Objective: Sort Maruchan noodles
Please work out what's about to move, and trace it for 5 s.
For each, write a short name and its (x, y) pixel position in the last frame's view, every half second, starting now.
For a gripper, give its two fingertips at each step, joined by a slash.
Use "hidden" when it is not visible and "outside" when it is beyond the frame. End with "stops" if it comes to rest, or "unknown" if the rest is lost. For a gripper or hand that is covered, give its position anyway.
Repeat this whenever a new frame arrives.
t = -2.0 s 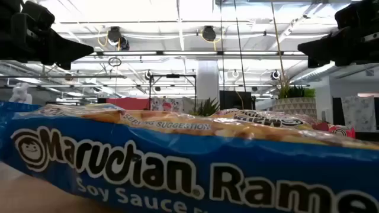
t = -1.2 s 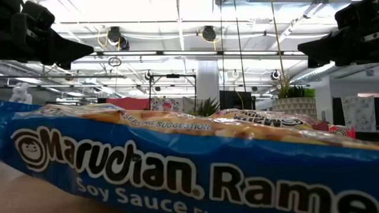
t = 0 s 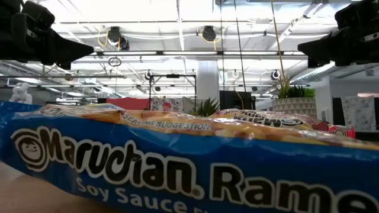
robot's right gripper: (297, 52)/(297, 52) (297, 52)/(297, 52) (297, 52)/(297, 52) (297, 52)/(297, 52) (297, 52)/(297, 52) (297, 52)/(297, 52) (297, 52)/(297, 52) (296, 51)/(296, 51) (290, 13)/(290, 13) outside outside

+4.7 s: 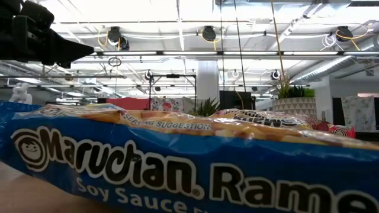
red ramen packet: (313, 129) (313, 129) (313, 129) (313, 129) (313, 129) (313, 129) (308, 128) (303, 127) (301, 127) (301, 127) (296, 126)
robot's right gripper: outside outside (293, 47)/(292, 49) (339, 92)/(331, 93) (358, 137)/(343, 131) (351, 143)/(338, 137) (323, 128)/(316, 126) (312, 125)/(307, 124) (305, 111)/(301, 112) (300, 113)/(292, 111) (299, 126)/(292, 125)

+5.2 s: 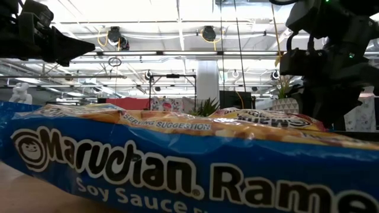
red ramen packet: (293, 125) (290, 125) (257, 103) (235, 58) (221, 10) (183, 0) hidden hidden hidden hidden hidden
robot's left gripper: (95, 47)/(95, 47) (95, 47)/(95, 47) (96, 49)/(96, 48) (97, 45)/(97, 44) (97, 44)/(90, 30) (96, 29)/(87, 11) outside outside outside outside outside
robot's right gripper: (297, 125)/(292, 125) (288, 119)/(288, 119) (257, 76)/(257, 76) (235, 18)/(235, 18) outside outside outside outside outside outside outside

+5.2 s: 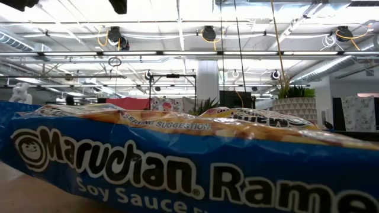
red ramen packet: hidden (174, 0) (178, 0) (182, 1) (184, 3) (185, 5) (208, 4) (261, 0) hidden hidden hidden
robot's left gripper: outside outside outside outside (170, 1)/outside (169, 3)/outside (166, 1)/outside outside (153, 3)/outside stops
robot's right gripper: outside outside outside outside/(191, 2) outside outside outside outside outside outside outside

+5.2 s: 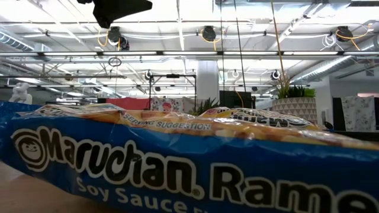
blue ramen packet: (301, 127) (301, 127) (301, 127) (301, 127) (301, 127) (301, 127) (301, 127) (301, 127) (302, 127) (266, 117) (220, 96)
robot's left gripper: (152, 4)/outside (152, 4)/outside (152, 7)/outside (154, 17)/outside (152, 30)/(151, 11) (151, 34)/(151, 16) (149, 41)/(149, 23) (151, 43)/(153, 27) (152, 44)/(153, 28) (153, 46)/(155, 31) (156, 53)/(164, 34)
robot's right gripper: outside outside outside outside (263, 19)/(264, 25) (245, 64)/(246, 64) (246, 91)/(245, 89) (258, 116)/(258, 112) (257, 118)/(257, 116) (237, 95)/(237, 95) (209, 60)/(209, 60)

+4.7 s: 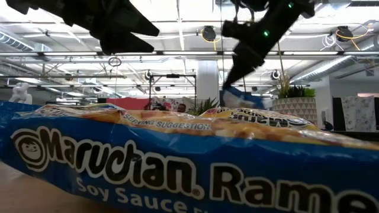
blue ramen packet: (243, 111) (205, 87) (198, 83) (195, 79) (198, 65) (182, 65) (182, 66) (182, 67) (182, 67) (182, 62) (179, 54)
robot's left gripper: (155, 50)/(159, 34) (156, 56)/(165, 39) (162, 68)/(172, 60) (165, 65)/(170, 65) (172, 68)/(171, 65) (174, 64)/(169, 54) (173, 64)/(172, 60) (176, 67)/(180, 55) (187, 71)/(190, 63) (188, 70)/(189, 66) (168, 43)/(170, 38)
robot's right gripper: (226, 79)/(226, 79) (202, 49)/(202, 49) (192, 37)/(192, 37) (190, 32)/(190, 32) (186, 15)/(186, 15) (185, 12)/(185, 12) (186, 18)/(186, 18) (185, 17)/(185, 17) (185, 17)/(185, 17) (185, 15)/(185, 15) outside

